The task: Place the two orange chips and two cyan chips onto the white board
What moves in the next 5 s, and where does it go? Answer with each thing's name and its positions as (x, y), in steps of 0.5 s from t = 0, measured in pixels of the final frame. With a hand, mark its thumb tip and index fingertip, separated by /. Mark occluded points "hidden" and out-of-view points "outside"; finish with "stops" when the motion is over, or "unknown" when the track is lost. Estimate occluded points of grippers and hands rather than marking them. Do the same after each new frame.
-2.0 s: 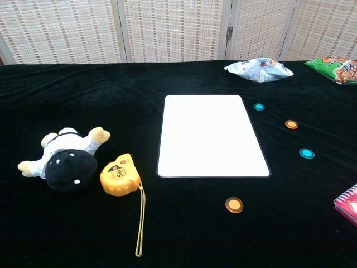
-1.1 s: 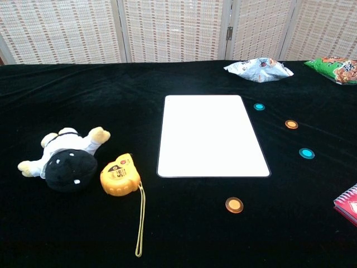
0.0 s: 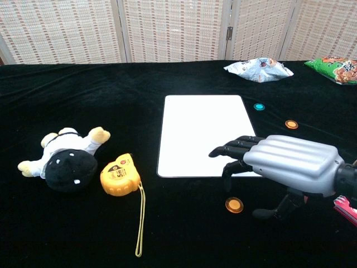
orange chip: (234, 205) (234, 205) (234, 205) (233, 196) (223, 162) (199, 151) (194, 158) stops
silver and black robot hand: (254, 213)/(228, 190) (243, 214)/(223, 198) (242, 212)/(226, 199) (240, 204)/(226, 192) (229, 170)/(216, 157) (211, 151)/(197, 134) (245, 126)/(222, 92) (297, 117)/(285, 100) (297, 129)/(288, 118) (295, 130)/(288, 121) (293, 131)/(286, 121)

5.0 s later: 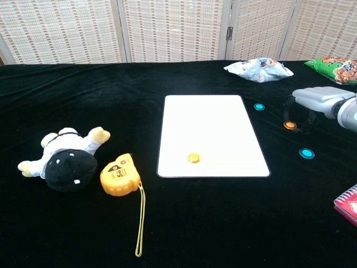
orange chip: (289, 125) (263, 119) (224, 145) (212, 152) (209, 154) stops
cyan chip: (307, 154) (307, 154) (307, 154) hidden (307, 154) (307, 154) (307, 154) (304, 151) (284, 132) (242, 114) (224, 121)
silver and black robot hand: (293, 131)/(286, 121) (267, 126)/(258, 115) (229, 152)/(218, 141) (220, 157)/(205, 143) (257, 137)/(238, 113) (311, 154)/(293, 135) (311, 162)/(297, 147) (308, 158)/(297, 148) (287, 140)/(278, 130) (245, 116)/(235, 103) (246, 111)/(233, 93)

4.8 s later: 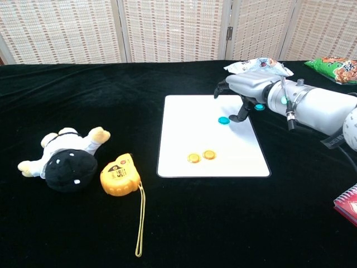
cyan chip: (259, 107) (259, 107) (259, 107) (259, 107) (259, 107) (254, 107) (243, 114) (234, 122) (229, 128) stops
silver and black robot hand: (230, 117)/(215, 98) (270, 102)/(261, 87) (265, 107)/(258, 94) (262, 111)/(256, 101) (260, 112)/(255, 104) (255, 112)/(250, 104) (245, 121)/(237, 112) (236, 129)/(228, 120) (233, 131)/(222, 122) (242, 118)/(228, 103) (308, 66)/(307, 45)

